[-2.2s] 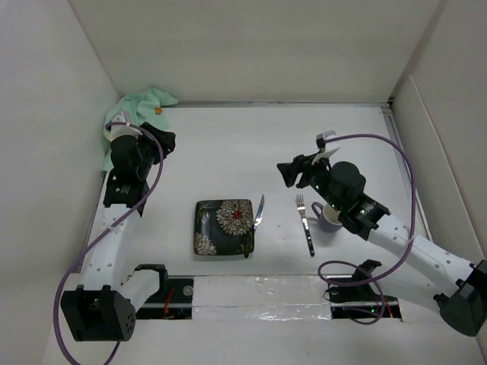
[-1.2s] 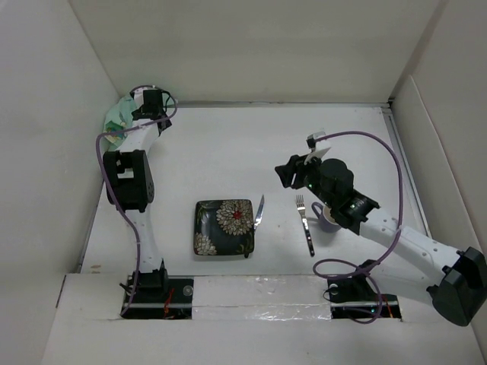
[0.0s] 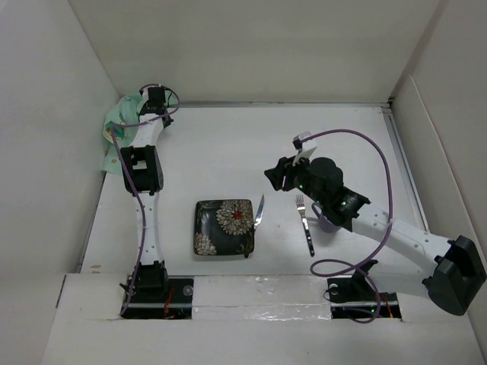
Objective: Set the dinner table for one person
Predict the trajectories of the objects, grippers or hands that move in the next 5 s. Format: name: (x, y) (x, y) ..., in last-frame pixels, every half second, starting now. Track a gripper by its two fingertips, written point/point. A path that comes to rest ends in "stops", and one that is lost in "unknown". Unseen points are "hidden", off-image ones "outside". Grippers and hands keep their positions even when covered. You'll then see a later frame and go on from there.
green cartoon cloth placemat: (133, 127) (133, 127) (133, 127) (133, 127) (133, 127) (134, 127) (135, 128) (135, 129) (140, 131) (166, 137) (209, 145)
robot's left gripper: (162, 125)/(164, 124) (199, 123)/(201, 122) (157, 117)/(172, 112) (167, 123)/(177, 121) (175, 123)/(177, 123) (192, 127)/(194, 127) (192, 125)/(205, 121) (163, 129)/(179, 123) (170, 126)/(172, 125) (222, 130)/(224, 129) (273, 155)/(289, 155)
robot's right gripper: (265, 170)/(275, 166) (269, 167)/(280, 163) (269, 167)/(280, 163) (267, 169)/(277, 165) (270, 166)/(280, 162) (270, 166)/(281, 162) (270, 167)/(281, 163) (270, 167)/(281, 163) (270, 168)/(280, 164) (274, 166)/(284, 163) (298, 155)/(298, 155)

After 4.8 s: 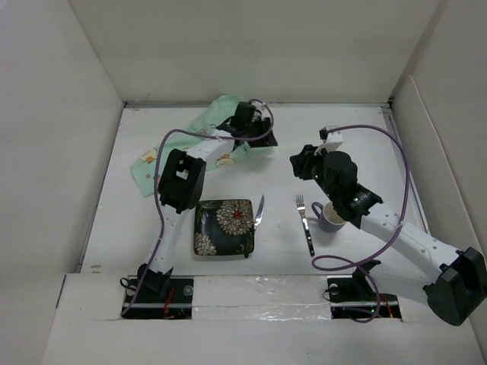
green cartoon cloth placemat: (206, 145) (215, 144) (215, 144) (215, 144) (215, 144) (217, 144) (218, 146) (219, 147) (219, 149) (226, 158) (255, 130)
robot's left gripper: (268, 143)/(277, 142) (213, 147)/(224, 142) (163, 196)/(169, 185) (150, 212)/(156, 199) (150, 201)/(153, 196) (153, 192)/(154, 190) (152, 178)/(154, 176) (158, 178)/(159, 176) (157, 175)/(158, 173) (154, 149)/(155, 147) (133, 102)/(134, 100)
robot's right gripper: (291, 156)/(298, 156) (288, 163)/(288, 163) (268, 156)/(277, 156) (271, 152)/(281, 151) (277, 149)/(286, 149) (279, 150)/(289, 150) (278, 156)/(289, 157) (278, 150)/(287, 151) (281, 152)/(281, 152) (297, 112)/(297, 112) (358, 85)/(358, 85)

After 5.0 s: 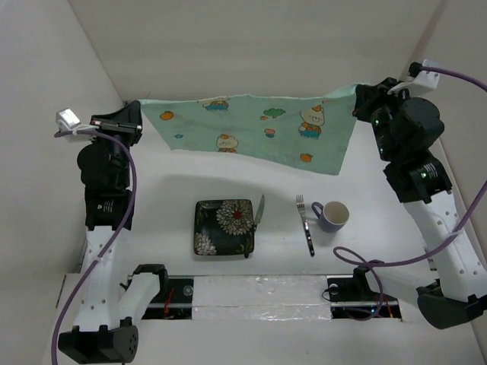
green cartoon cloth placemat: (255, 129) (241, 159) (242, 152) (243, 146) stops
black square floral plate: (224, 227) (224, 227) (224, 227) (224, 227) (224, 227) (224, 227) (224, 227) (224, 227) (223, 218) (230, 159) (238, 145)
robot's left gripper: (133, 102)/(134, 100) (133, 121)/(135, 119) (163, 126)/(164, 124) (173, 117)/(174, 115) (166, 125)/(176, 112) (203, 151)/(205, 150) (172, 162)/(181, 161) (171, 167)/(180, 167) stops
robot's right gripper: (358, 85)/(358, 85) (347, 117)/(347, 117) (315, 113)/(315, 113) (307, 104)/(307, 104) (306, 104)/(308, 105) (268, 190)/(268, 190) (253, 213)/(260, 210) (247, 213)/(252, 211) (240, 206)/(240, 206) (251, 146)/(251, 146) (258, 128)/(258, 128)

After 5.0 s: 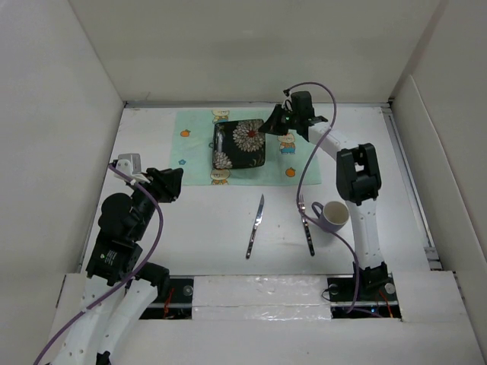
purple mug: (332, 217) (332, 217) (332, 217) (332, 217) (332, 217) (332, 217) (332, 216) (335, 210) (330, 176) (304, 114) (303, 114)
robot's right gripper: (259, 130)/(259, 130) (258, 129)/(258, 129) (256, 133)/(257, 133) (260, 122)/(266, 125) (296, 152)/(296, 152) (328, 202)/(330, 203) (325, 203)/(335, 206) (331, 198)/(331, 198) (321, 153)/(321, 153) (297, 100)/(297, 100) (298, 107)/(298, 107)

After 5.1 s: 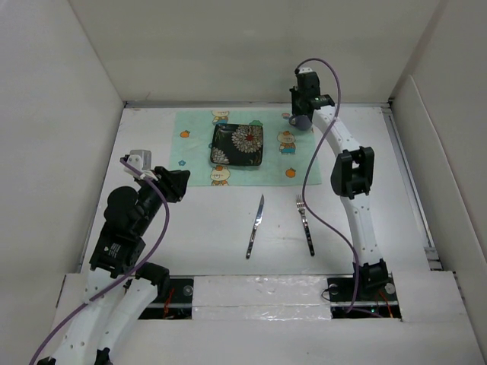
black-handled fork: (305, 224) (305, 224) (305, 224) (305, 224) (305, 224) (304, 224) (267, 177) (212, 150) (194, 155) (192, 158) (185, 161)
robot's left gripper: (181, 170)/(189, 170) (181, 170)/(189, 170) (181, 170)/(190, 170) (183, 171)/(189, 171) (181, 171)/(188, 172) (180, 172)/(188, 173) (171, 170)/(181, 170) (159, 172)/(169, 167) stops
robot's right gripper: (298, 108)/(298, 108) (293, 106)/(299, 105) (304, 102)/(304, 102) (305, 214)/(309, 214) (305, 228)/(314, 228) (305, 227)/(305, 227) (272, 179)/(272, 179) (204, 146)/(204, 146) (194, 159)/(195, 159) (193, 161)/(193, 161) (190, 156)/(194, 157)

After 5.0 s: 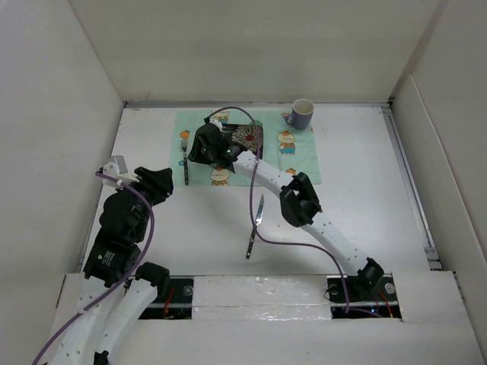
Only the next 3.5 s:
black-handled table knife: (255, 227) (255, 227) (254, 226) (259, 212) (280, 169) (281, 153) (284, 156) (285, 158)
robot's left gripper: (159, 173)/(169, 168) (162, 172)/(172, 168) (166, 173)/(176, 169) (167, 173)/(177, 170) (167, 173)/(178, 170) stops
robot's right gripper: (190, 157)/(194, 158) (221, 177)/(221, 177) (250, 239)/(259, 236) (256, 237)/(256, 237) (281, 189)/(281, 189) (285, 163)/(285, 163) (287, 165)/(287, 165) (284, 152)/(293, 152)

